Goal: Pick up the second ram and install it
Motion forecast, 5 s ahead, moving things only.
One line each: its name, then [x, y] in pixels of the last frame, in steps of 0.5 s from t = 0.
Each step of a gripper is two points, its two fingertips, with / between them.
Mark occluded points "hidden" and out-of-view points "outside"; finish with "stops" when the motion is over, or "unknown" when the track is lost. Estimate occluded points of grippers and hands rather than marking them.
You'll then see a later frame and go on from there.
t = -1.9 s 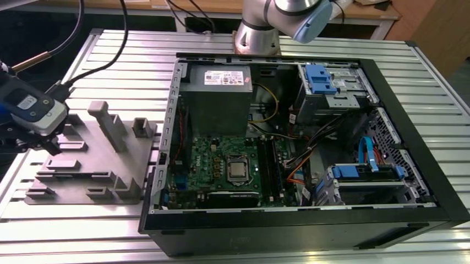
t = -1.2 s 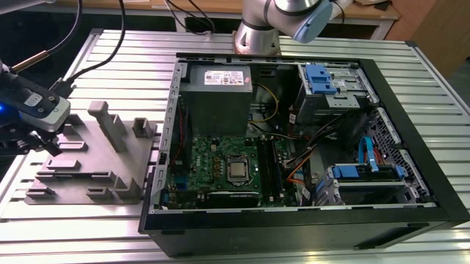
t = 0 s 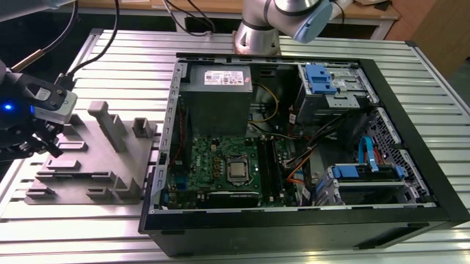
gripper: [60, 161]/[60, 161] [60, 161]/[60, 161] [60, 162]/[60, 162] [60, 163]/[60, 163] [60, 164]/[60, 164] [61, 165]/[61, 165] [60, 167]/[60, 167] [61, 168]/[61, 168] [61, 170]/[61, 170] [62, 172]/[62, 172] [64, 174]/[64, 174]

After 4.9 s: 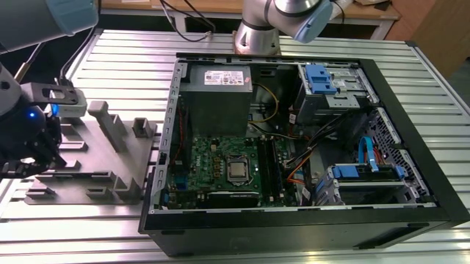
gripper: [63, 173]/[63, 173] [65, 175]/[65, 175] [66, 175]/[66, 175] [67, 175]/[67, 175] [68, 177]/[68, 177] [69, 177]/[69, 177] [70, 178]/[70, 178] [70, 178]/[70, 178] [70, 177]/[69, 180] stops

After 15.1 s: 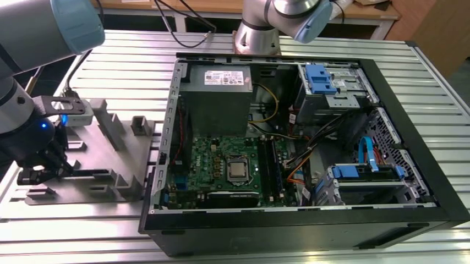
RAM stick: [73, 173] [73, 173] [72, 172] [71, 171] [69, 169] [66, 166] [63, 163] [60, 160] [58, 157] [56, 154] [53, 151]
gripper: [71, 178]/[71, 178] [71, 178]/[71, 178] [70, 177]/[70, 177] [68, 176]/[68, 176] [66, 174]/[66, 174] [63, 171]/[63, 171] [60, 168]/[60, 168] [57, 165]/[57, 165] [54, 163]/[54, 163] [51, 160]/[51, 160] [48, 157]/[48, 157]

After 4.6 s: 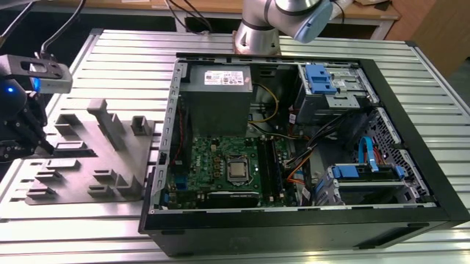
RAM stick: [55, 153] [53, 151] [51, 149] [48, 147] [46, 144] [43, 140] [39, 135] [35, 131] [32, 127] [29, 122] [26, 117]
gripper: [50, 160]/[50, 160] [48, 157]/[48, 157] [45, 154]/[45, 154] [42, 152]/[42, 152] [40, 149]/[40, 149] [36, 146]/[36, 146] [31, 142]/[31, 142] [27, 137]/[27, 137] [24, 133]/[24, 133] [21, 128]/[21, 128] [18, 124]/[18, 124]

